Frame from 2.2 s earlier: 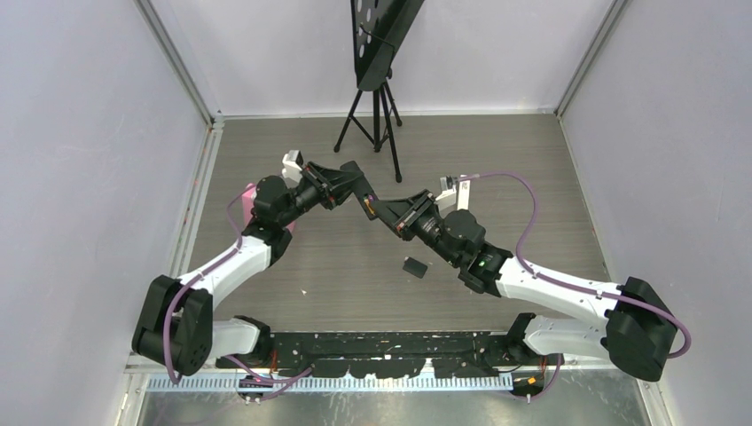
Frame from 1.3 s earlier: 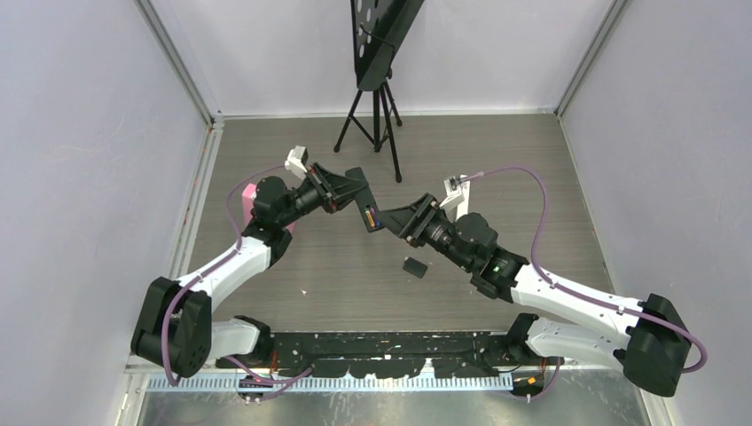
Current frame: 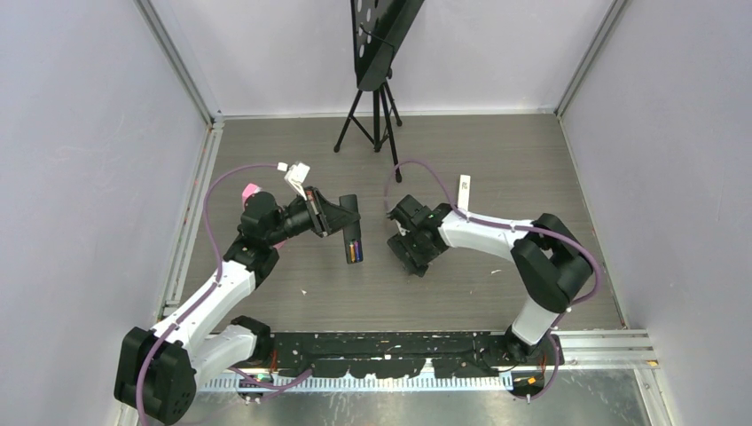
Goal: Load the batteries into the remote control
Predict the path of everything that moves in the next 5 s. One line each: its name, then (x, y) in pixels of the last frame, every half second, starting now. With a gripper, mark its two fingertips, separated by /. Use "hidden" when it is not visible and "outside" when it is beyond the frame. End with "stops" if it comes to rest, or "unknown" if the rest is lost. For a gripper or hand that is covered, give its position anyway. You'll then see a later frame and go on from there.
black remote control: (351, 228) (351, 228) (350, 227) (354, 231) (359, 237) (362, 240) (361, 239) (360, 240) (360, 241) (363, 239) (367, 238)
black battery cover: (415, 267) (415, 267) (416, 267) (412, 265) (404, 264) (399, 265) (402, 263) (404, 262) (403, 261) (398, 260) (387, 257)
robot's left gripper: (357, 213)/(359, 214) (357, 214)/(359, 214) (355, 212)/(357, 212) (354, 218)/(356, 217) (365, 232)/(368, 231) (362, 226)/(365, 225) (360, 226)/(363, 225) (359, 227)/(362, 226) (359, 227)/(362, 227) (362, 227)/(365, 226) (368, 224)/(371, 223)
robot's right gripper: (411, 271)/(432, 256) (409, 276)/(425, 263) (415, 272)/(425, 265) (410, 263)/(421, 258) (402, 265)/(413, 261) (395, 270)/(413, 257) (398, 262)/(408, 256) (399, 266)/(418, 257) (401, 266)/(413, 260) (398, 265)/(410, 261) (385, 263)/(397, 261)

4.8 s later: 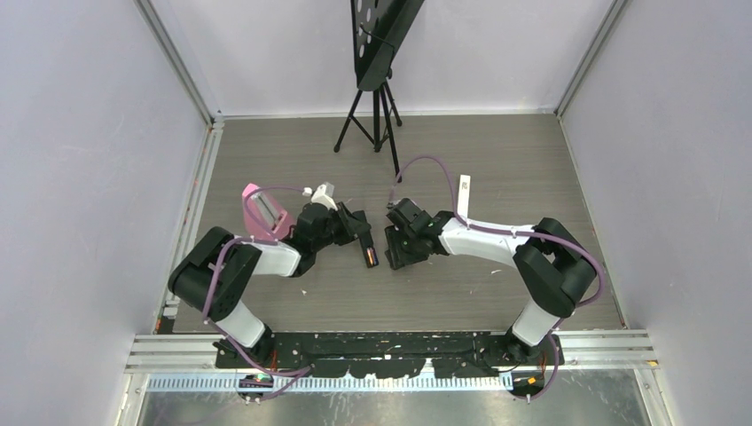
black battery cover: (394, 259) (382, 256) (378, 255) (378, 253) (382, 255) (384, 255) (384, 253) (384, 253) (378, 255) hidden hidden
robot's left gripper: (366, 226)/(369, 225) (368, 223)/(371, 222) (369, 224)/(372, 222) (366, 223)/(369, 221) (365, 225)/(367, 223) (349, 232)/(362, 223) (330, 241)/(350, 225) (333, 244)/(354, 232) (344, 242)/(357, 234) stops
robot's right gripper: (393, 265)/(405, 262) (382, 264)/(393, 263) (378, 261)/(386, 260) (374, 256)/(382, 257) (374, 248)/(384, 252) (375, 248)/(398, 244) (376, 243)/(399, 239) (385, 250)/(401, 253) (379, 251)/(388, 255) (370, 267)/(378, 269) (367, 259)/(391, 262)

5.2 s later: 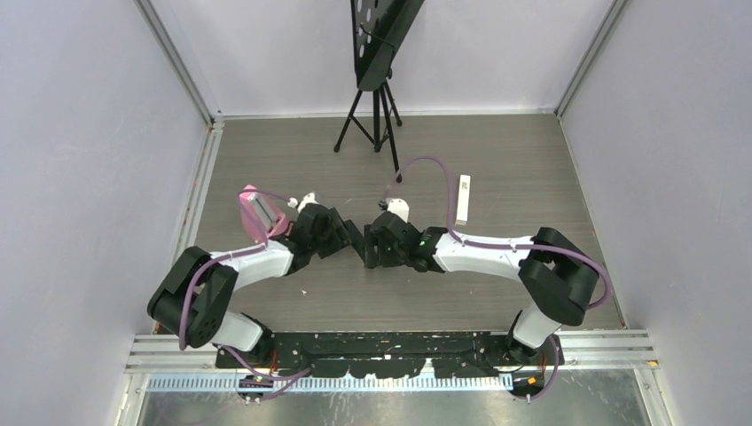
robot's left gripper: (339, 244)/(354, 236) (338, 242)/(354, 231) (347, 237)/(360, 228) (348, 237)/(357, 230) (349, 237)/(357, 230) (349, 236)/(358, 230) (344, 234)/(361, 223) (336, 224)/(358, 215) (348, 214)/(365, 209) (352, 214)/(366, 212) (351, 217)/(362, 215)
robot's right gripper: (365, 258)/(390, 256) (359, 262)/(382, 251) (365, 262)/(378, 255) (365, 261)/(376, 254) (357, 263)/(375, 252) (356, 262)/(381, 251) (361, 259)/(385, 251) (380, 253)/(397, 256) (372, 265)/(383, 271) (371, 262)/(378, 267) (371, 262)/(376, 265)

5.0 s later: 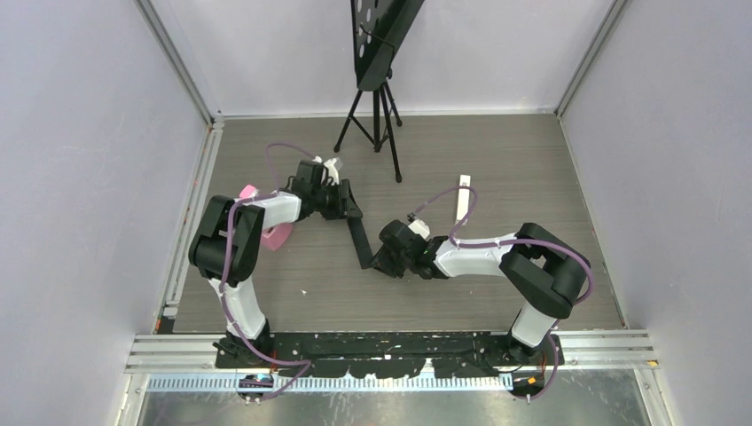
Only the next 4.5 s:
black remote control: (360, 241) (359, 241) (358, 240) (358, 240) (359, 241) (365, 250) stops
black battery cover: (365, 259) (364, 258) (362, 257) (363, 257) (367, 257) (379, 262) stops
robot's left gripper: (352, 217)/(362, 215) (351, 217)/(358, 216) (350, 216)/(355, 215) (349, 215)/(354, 214) (347, 219)/(353, 218) (342, 234)/(351, 231) (342, 246)/(350, 243) (342, 247)/(350, 244) (343, 246)/(348, 244) (331, 244)/(351, 238)
robot's right gripper: (371, 262)/(376, 265) (372, 261)/(376, 264) (369, 259)/(373, 262) (367, 258)/(369, 261) (376, 239)/(381, 246) (392, 245)/(411, 255) (392, 260)/(408, 267) (388, 260)/(396, 264) (387, 261)/(394, 265) (388, 256)/(402, 260)

